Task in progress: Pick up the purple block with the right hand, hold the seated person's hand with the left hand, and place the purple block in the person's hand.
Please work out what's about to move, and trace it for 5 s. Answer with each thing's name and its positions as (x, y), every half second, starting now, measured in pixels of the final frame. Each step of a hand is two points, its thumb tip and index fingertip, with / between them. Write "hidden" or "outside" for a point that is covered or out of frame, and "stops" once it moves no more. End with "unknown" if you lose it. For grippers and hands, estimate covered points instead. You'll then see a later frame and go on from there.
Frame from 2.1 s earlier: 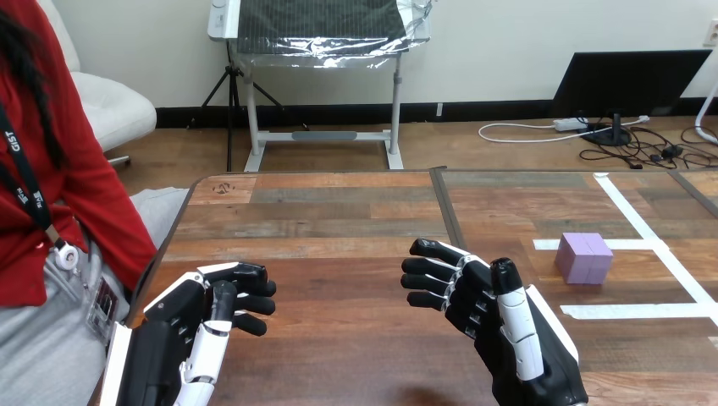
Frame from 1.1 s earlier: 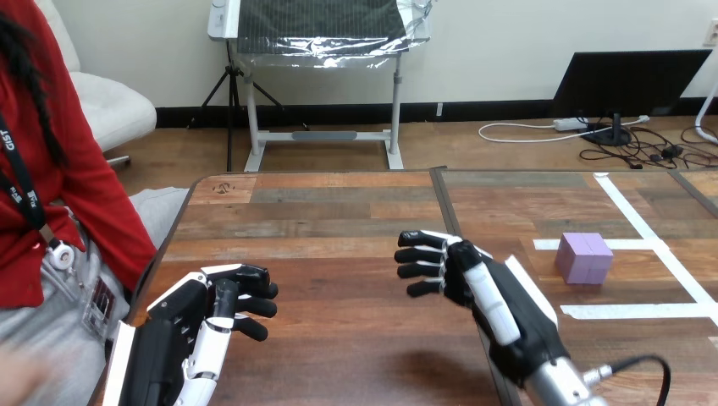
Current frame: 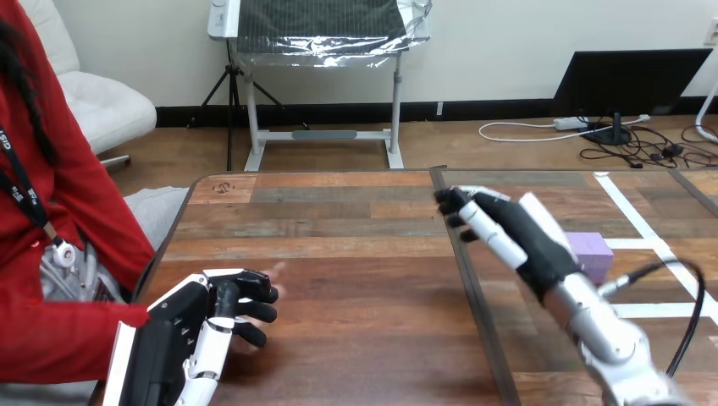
left robot hand: (228, 285)/(269, 280) (224, 285)/(269, 282) (222, 283)/(269, 279) (223, 276)/(269, 274) (213, 261)/(260, 261) (217, 263)/(263, 262) stops
right robot hand: (449, 194)/(435, 196) (455, 172)/(462, 167) (454, 163)/(468, 157) (467, 156)/(496, 144) (494, 142)/(538, 120) (503, 152)/(549, 131) (512, 161)/(560, 142) (512, 178)/(560, 165) (509, 196)/(556, 191) (510, 216)/(560, 214) (510, 216)/(558, 214)
human hand: (283, 265)/(282, 292) (294, 273)/(292, 298) (298, 275)/(293, 298) stops

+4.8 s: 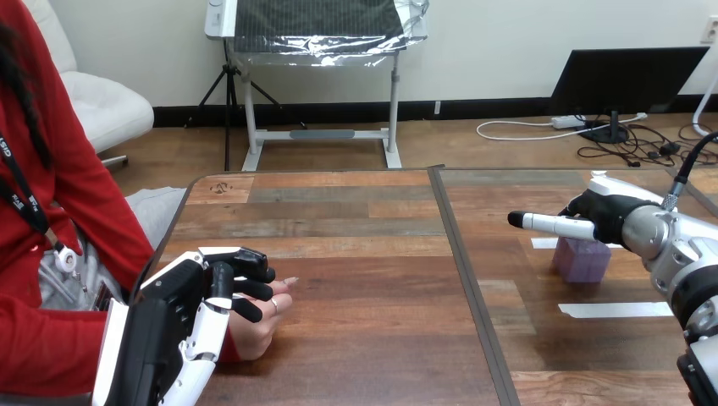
right robot hand: (510, 218)/(559, 215) (510, 214)/(558, 212) (510, 212)/(558, 212) (509, 209)/(554, 219) (508, 206)/(549, 225) (507, 200)/(547, 223) (506, 188)/(545, 215) (510, 172)/(547, 195) (508, 170)/(548, 181) (505, 174)/(547, 178) (504, 183)/(549, 182)

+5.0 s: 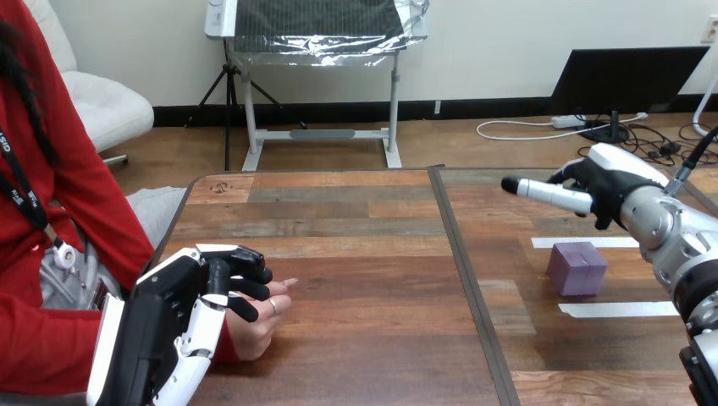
right robot hand: (504, 183)/(549, 182) (507, 207)/(552, 201) (508, 243)/(552, 238) (510, 243)/(556, 234) (509, 245)/(556, 235) (510, 250)/(554, 239) (512, 270)/(554, 241) (528, 293)/(554, 243) (539, 304)/(554, 243) (546, 307)/(553, 243) (550, 305)/(554, 246)

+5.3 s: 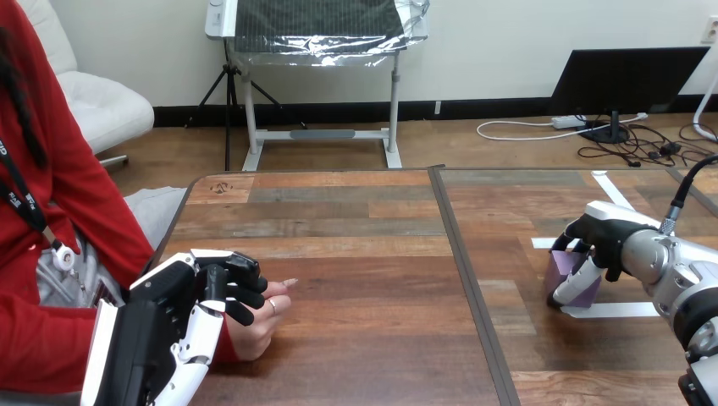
purple block: (573, 279) (573, 284) (570, 284) (568, 284) (568, 283) (565, 277) (563, 271) (561, 268) (556, 270) (552, 273) (550, 272)
left robot hand: (215, 267)/(259, 267) (213, 267)/(258, 267) (211, 267)/(257, 267) (210, 267)/(255, 267) (210, 267)/(255, 267) (206, 269)/(242, 267) (205, 277)/(211, 250) (199, 308)/(177, 231) (189, 328)/(164, 218) (195, 333)/(178, 219) (210, 339)/(200, 229)
right robot hand: (552, 302)/(554, 249) (553, 294)/(563, 255) (550, 294)/(562, 255) (547, 293)/(561, 255) (546, 292)/(560, 253) (543, 286)/(558, 248) (542, 282)/(555, 242) (541, 279)/(551, 239) stops
human hand: (296, 280)/(289, 303) (296, 280)/(289, 303) (296, 280)/(289, 303) (296, 280)/(289, 303) (296, 280)/(288, 303) (296, 280)/(288, 303) (297, 280)/(289, 303) (298, 282)/(290, 304) (302, 287)/(292, 308) (307, 292)/(295, 312) (312, 295)/(299, 315)

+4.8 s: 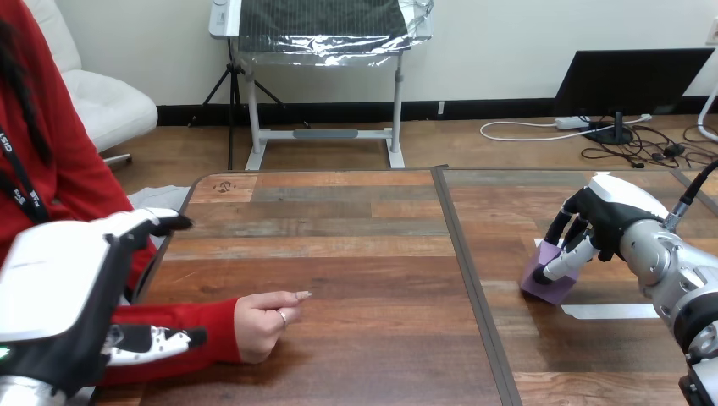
left robot hand: (204, 336)/(191, 223) (215, 344)/(212, 237) (224, 351)/(229, 250) (225, 357)/(233, 258) (227, 363)/(238, 267) (220, 362)/(231, 265) (220, 366)/(230, 268) (221, 378)/(230, 280) (223, 389)/(232, 292) (227, 383)/(234, 294) (232, 370)/(236, 294)
human hand: (310, 294)/(297, 314) (316, 298)/(301, 318) (321, 304)/(304, 322) (324, 307)/(306, 325) (326, 311)/(307, 327) (329, 312)/(309, 329) stops

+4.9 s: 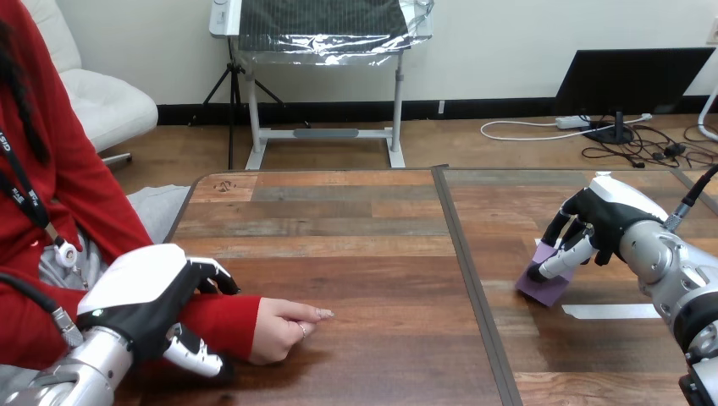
left robot hand: (231, 372)/(237, 293) (238, 363)/(234, 297) (241, 360)/(233, 299) stops
right robot hand: (532, 274)/(543, 244) (531, 274)/(542, 244) (529, 274)/(541, 244) (528, 276)/(539, 245) (525, 288)/(533, 248) (523, 290)/(532, 248) (521, 290)/(532, 247) (524, 295)/(532, 247) (531, 302)/(535, 250) stops

